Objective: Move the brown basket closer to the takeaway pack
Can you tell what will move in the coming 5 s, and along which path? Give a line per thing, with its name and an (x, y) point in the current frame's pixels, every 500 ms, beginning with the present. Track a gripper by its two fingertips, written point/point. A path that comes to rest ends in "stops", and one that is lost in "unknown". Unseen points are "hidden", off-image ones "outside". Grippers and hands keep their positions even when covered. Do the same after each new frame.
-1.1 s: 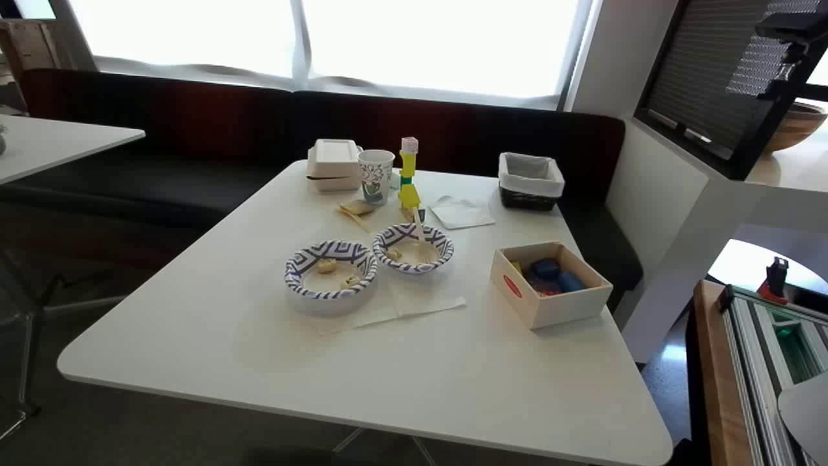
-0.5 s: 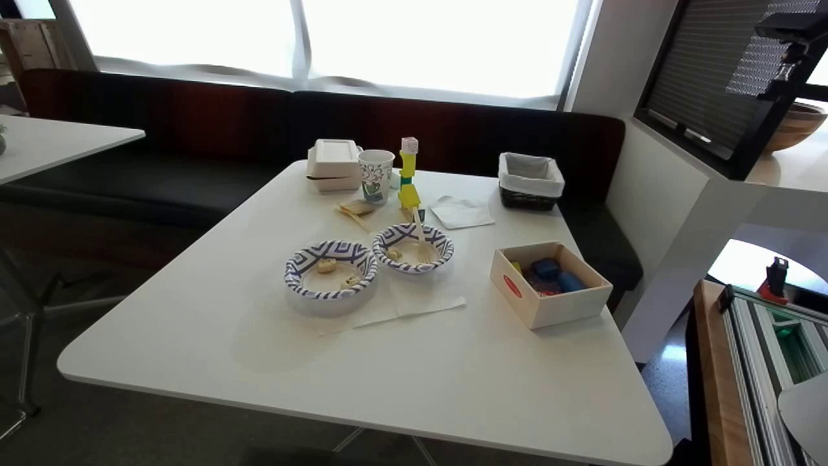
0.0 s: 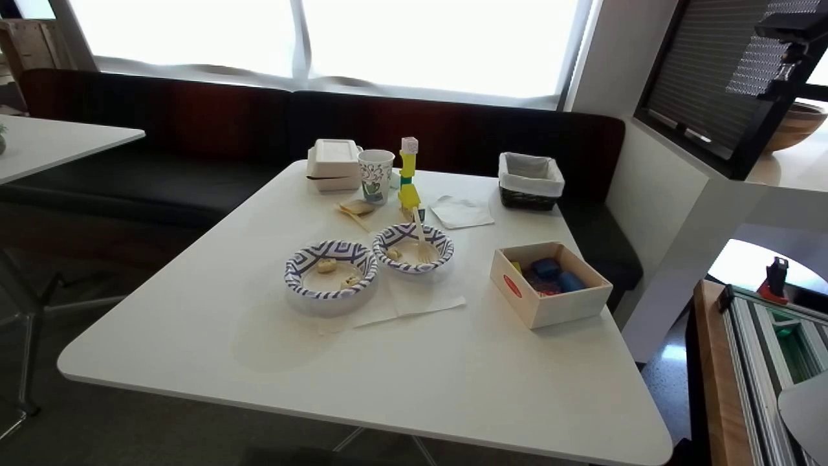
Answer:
gripper: outside (572, 60)/(532, 56) (586, 113)/(546, 109) (584, 114)/(545, 110) (586, 143)/(547, 138) (577, 167)/(540, 160) (570, 176)/(544, 171) (561, 183)/(554, 182) (562, 181)/(556, 180) (558, 171)/(552, 171) (549, 177)/(543, 177)

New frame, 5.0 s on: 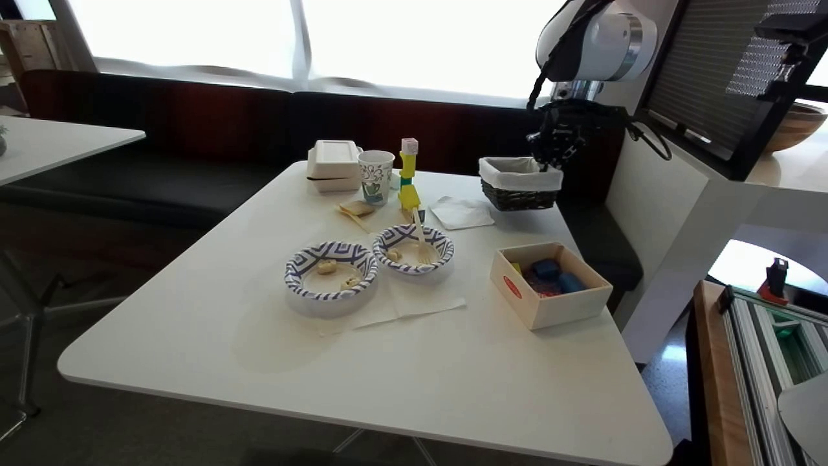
brown wicker basket with white liner: (520, 183) (497, 187) (456, 180) (413, 166) (370, 151) (338, 148) (299, 163) (269, 175) (265, 198) (267, 206) (267, 206)
gripper: (549, 177)/(543, 177) (523, 178)/(518, 179) (487, 170)/(482, 170) (417, 154)/(410, 153) (408, 151)/(401, 150) (381, 146)/(374, 144) (340, 160)/(333, 159) (315, 178)/(308, 176) (311, 202)/(302, 200) (306, 177)/(269, 173) (314, 116)/(261, 109)

